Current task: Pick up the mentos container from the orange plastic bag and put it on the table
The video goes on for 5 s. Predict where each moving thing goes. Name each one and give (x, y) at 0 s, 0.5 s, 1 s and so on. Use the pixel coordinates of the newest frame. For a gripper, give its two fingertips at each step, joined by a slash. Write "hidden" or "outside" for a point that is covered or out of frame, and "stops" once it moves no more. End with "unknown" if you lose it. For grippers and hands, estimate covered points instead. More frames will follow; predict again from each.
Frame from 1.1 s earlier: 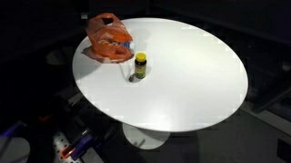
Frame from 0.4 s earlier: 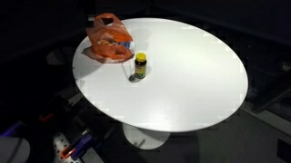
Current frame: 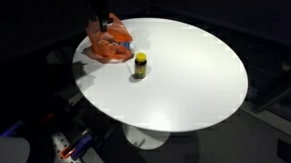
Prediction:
blue and white mentos container: (124, 46) (124, 46) (124, 46) (124, 46) (124, 46) (124, 46) (124, 46) (125, 46) (128, 43) (134, 35) (152, 38)
gripper: (103, 32)/(95, 22) (116, 38)/(105, 30) (123, 41)/(112, 35) (125, 45)/(117, 37) (123, 46)/(119, 38) (120, 50)/(117, 42) (120, 50)/(118, 42) (122, 52)/(121, 45) (123, 50)/(122, 44) (127, 38)/(125, 32) (146, 45)/(144, 38)

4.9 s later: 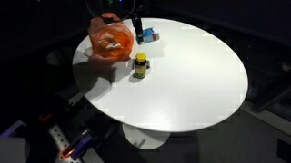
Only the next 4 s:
blue and white mentos container: (148, 36) (161, 45) (167, 58) (158, 73) (152, 84) (147, 96) (142, 112) stops
brown bottle with yellow cap: (140, 66) (140, 66) (140, 66) (139, 66) (136, 66) (133, 66) stops
gripper: (141, 42)/(140, 36) (153, 52)/(152, 45) (159, 64)/(158, 56) (149, 78)/(150, 70) (142, 86)/(143, 78) (140, 88)/(142, 76) (142, 78)/(144, 66) (139, 61)/(137, 50) (129, 45)/(121, 34)

